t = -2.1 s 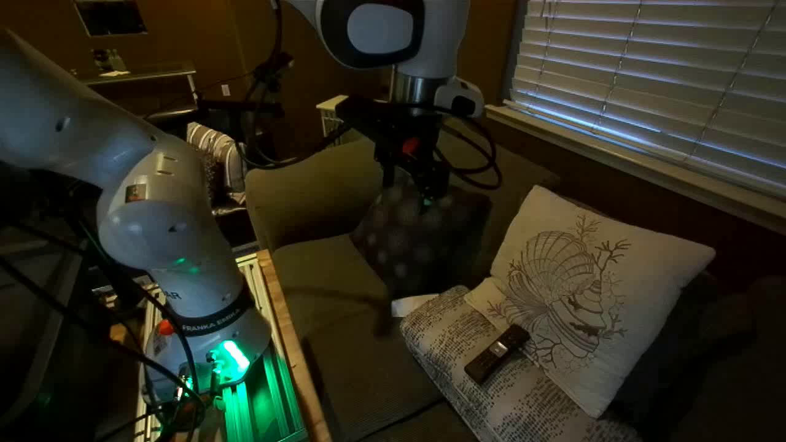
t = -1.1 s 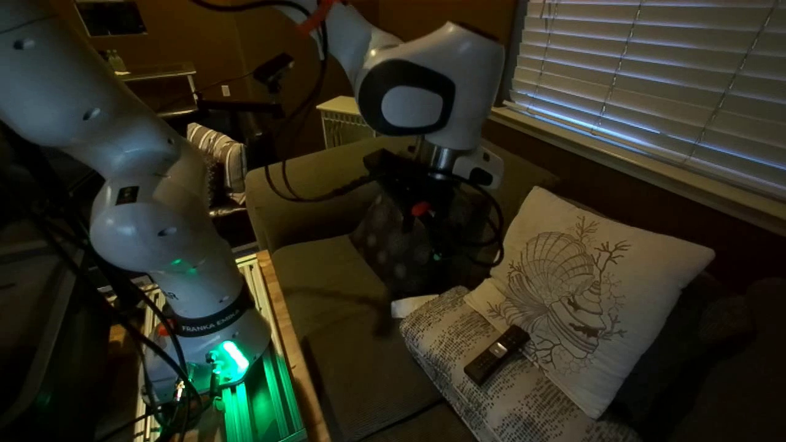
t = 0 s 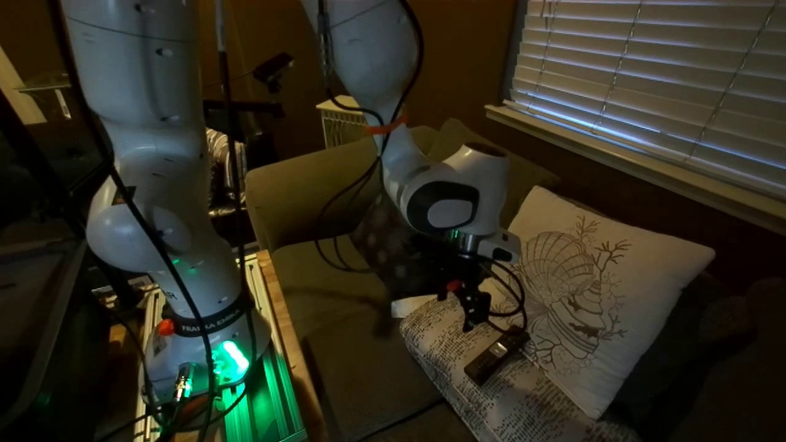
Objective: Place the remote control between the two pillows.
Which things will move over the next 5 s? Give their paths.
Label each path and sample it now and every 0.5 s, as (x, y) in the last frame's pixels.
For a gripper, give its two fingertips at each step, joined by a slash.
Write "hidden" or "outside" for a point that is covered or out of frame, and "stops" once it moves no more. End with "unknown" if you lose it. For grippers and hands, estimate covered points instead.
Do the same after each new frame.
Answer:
black remote control: (496, 354) (496, 354) (496, 354) (496, 354) (496, 354) (496, 354) (496, 354) (495, 354) (494, 354) (487, 354) (479, 356)
gripper: (468, 329)/(443, 301) (478, 349)/(453, 320) (483, 357)/(457, 329) (484, 357)/(458, 330) (492, 357)/(466, 331) (493, 362)/(467, 337) (495, 368)/(469, 344) (501, 368)/(474, 345) (496, 365)/(480, 352) (495, 365)/(480, 351) (475, 369)/(466, 352)

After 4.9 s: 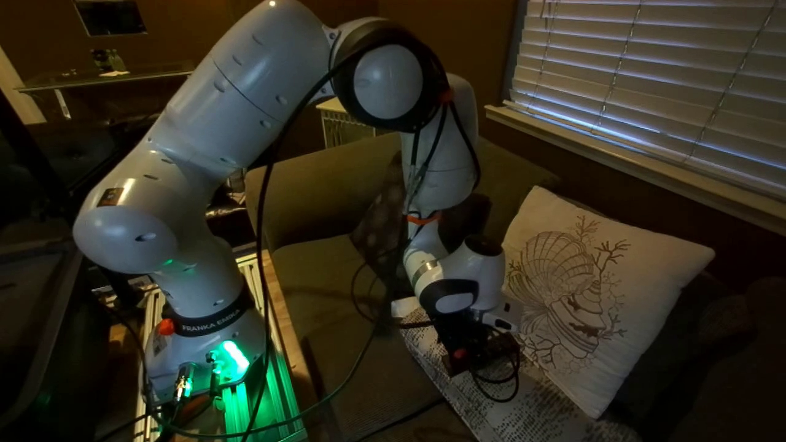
black remote control: (480, 354) (468, 371) (455, 389) (444, 403) (437, 414) (443, 416) (446, 413) (449, 408) (452, 406) (457, 408) (457, 410)
gripper: (477, 367)/(467, 351) (461, 387)/(459, 368) (440, 399)/(444, 380) (427, 408)/(432, 388) (413, 416)/(418, 397) (431, 416)/(434, 397) (442, 411)/(442, 392) (451, 407)/(447, 388) (458, 402)/(452, 385) (467, 398)/(458, 381) (469, 397)/(460, 380)

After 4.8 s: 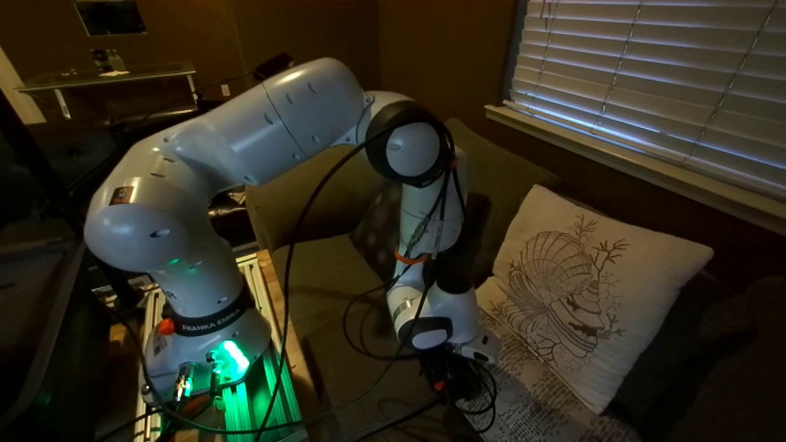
gripper: (469, 397)/(460, 380) (468, 397)/(460, 380) (475, 398)/(463, 370) (474, 399)/(462, 368) (466, 400)/(454, 368) (459, 398)/(447, 367) (445, 401)/(432, 370) (447, 411)/(434, 380) (447, 415)/(435, 383) (451, 416)/(439, 384) (449, 410)/(441, 388)

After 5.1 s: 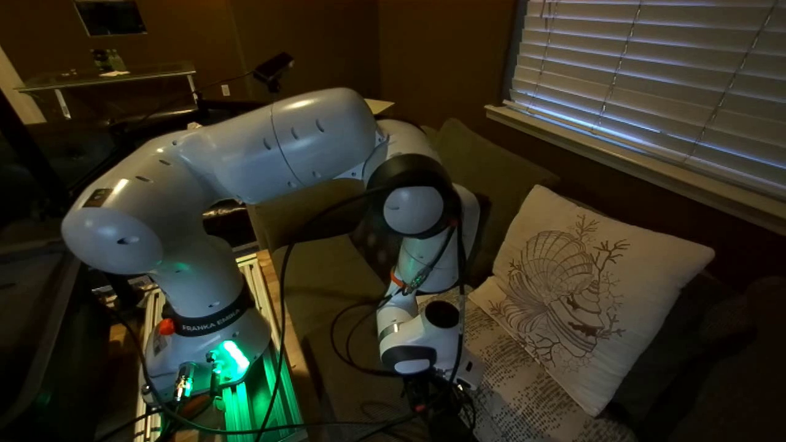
black remote control: (447, 419) (447, 419) (447, 419) (455, 413) (464, 408) hidden hidden hidden hidden hidden hidden
gripper: (449, 410)/(442, 390) (449, 410)/(442, 391) (452, 409)/(444, 390) (459, 402)/(451, 384) (465, 397)/(455, 381) (469, 393)/(459, 377) (470, 392)/(459, 374) (470, 392)/(453, 364) (463, 389)/(448, 360) (451, 383)/(437, 353) (445, 383)/(431, 352)

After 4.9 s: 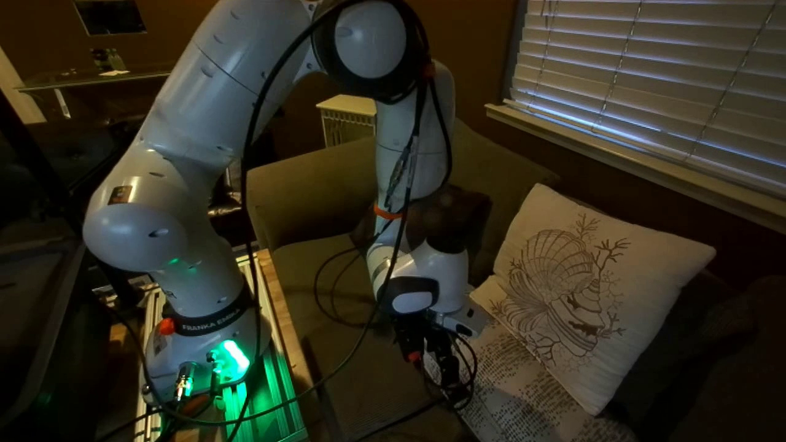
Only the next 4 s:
gripper: (445, 383)/(432, 352) (442, 381)/(427, 350) (442, 381)/(429, 347) (458, 380)/(446, 344) (455, 358)/(446, 321) (453, 354)/(445, 316) (451, 362)/(436, 327) stops

